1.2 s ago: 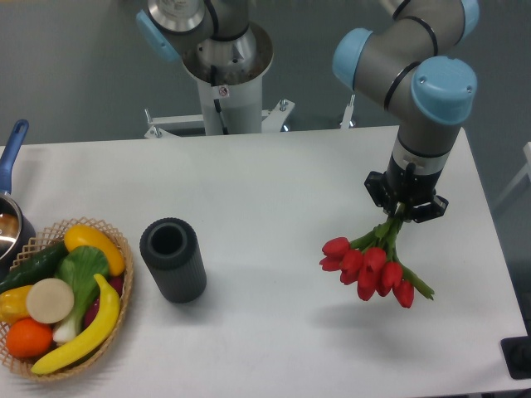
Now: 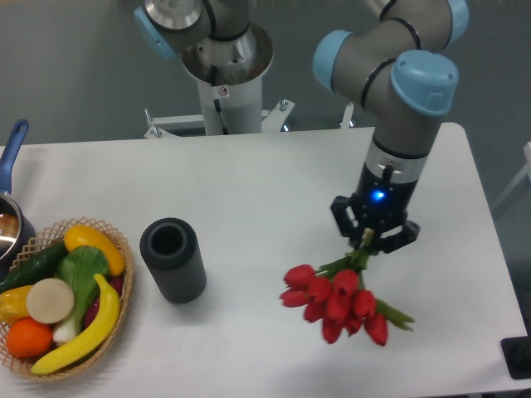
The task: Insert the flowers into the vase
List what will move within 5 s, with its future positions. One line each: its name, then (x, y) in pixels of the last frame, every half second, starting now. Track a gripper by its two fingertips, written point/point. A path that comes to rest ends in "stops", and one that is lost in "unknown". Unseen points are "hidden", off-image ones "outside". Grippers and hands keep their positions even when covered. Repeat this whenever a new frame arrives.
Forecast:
bouquet of red tulips: (341, 297) (268, 266) (201, 224) (163, 165) (135, 153) (119, 160) (121, 169) (126, 186) (137, 205) (149, 221) (157, 231)
gripper: (363, 262)/(357, 260) (288, 280)/(282, 276) (219, 251)/(213, 245) (171, 207)/(162, 195) (140, 201)/(131, 187) (128, 211)/(121, 198) (131, 214)/(124, 201) (136, 225)/(130, 213) (154, 239)/(145, 225) (162, 248)/(151, 230) (181, 253)/(155, 211)

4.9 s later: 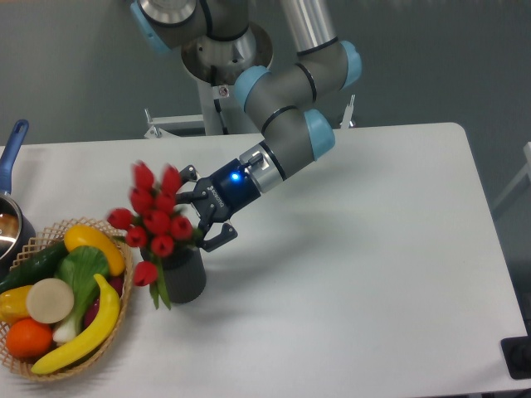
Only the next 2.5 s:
bouquet of red tulips: (155, 230) (163, 236) stops
gripper: (179, 253)/(154, 213) (193, 246)/(165, 205) (236, 236)/(201, 199) (324, 214)/(279, 187) (373, 218)/(328, 197) (406, 212)/(363, 193)

